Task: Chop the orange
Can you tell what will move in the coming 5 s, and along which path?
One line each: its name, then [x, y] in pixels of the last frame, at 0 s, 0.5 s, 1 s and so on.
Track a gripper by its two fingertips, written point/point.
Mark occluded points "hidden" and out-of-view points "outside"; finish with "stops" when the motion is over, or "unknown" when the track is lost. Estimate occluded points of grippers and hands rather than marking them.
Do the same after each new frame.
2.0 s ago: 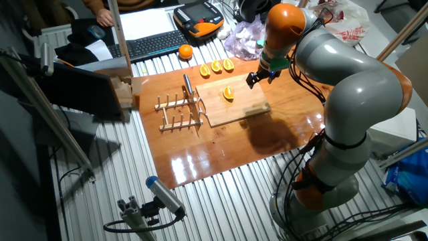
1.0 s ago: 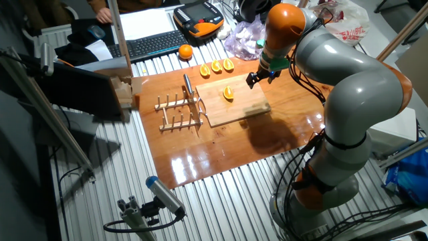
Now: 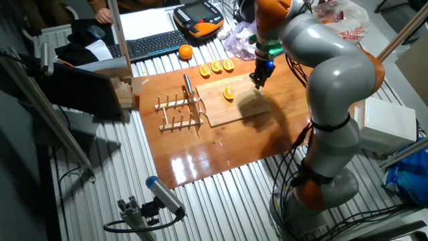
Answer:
gripper: [255, 89]/[260, 86] [258, 88]/[258, 88] [258, 88]/[258, 88] [257, 88]/[257, 88] [258, 88]/[258, 88] [257, 88]/[257, 88] [245, 85]/[245, 85] [236, 96]/[236, 96] [224, 98]/[224, 98] stops

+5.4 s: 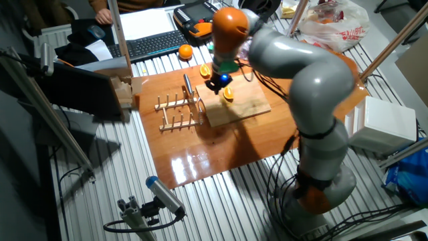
gripper: [217, 94]/[217, 94] [202, 93]/[205, 92] [192, 98]/[198, 97] [192, 102]/[197, 101] [192, 102]/[198, 101] [191, 101]/[196, 100] [190, 104]/[195, 104] [189, 104]/[195, 104] [191, 104]/[193, 104] [192, 103]/[192, 103] [191, 100]/[191, 100]

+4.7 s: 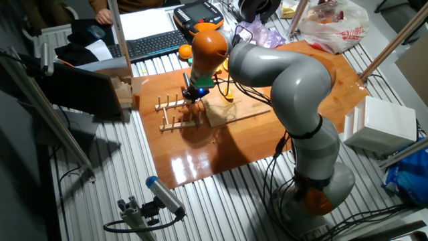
knife with dark handle: [192, 100] [197, 93] [204, 87] [213, 84] [222, 85] [223, 86] [223, 86] [223, 86] [224, 86] [227, 84] [231, 81]
gripper: [191, 102]/[192, 102] [193, 98]/[194, 98] [203, 88]/[203, 88] [211, 84]/[211, 84] [221, 85]/[221, 85] [222, 86]/[223, 86] [222, 86]/[222, 86] [222, 86]/[222, 86] [224, 83]/[225, 83] [230, 80]/[230, 80] [230, 81]/[231, 81]

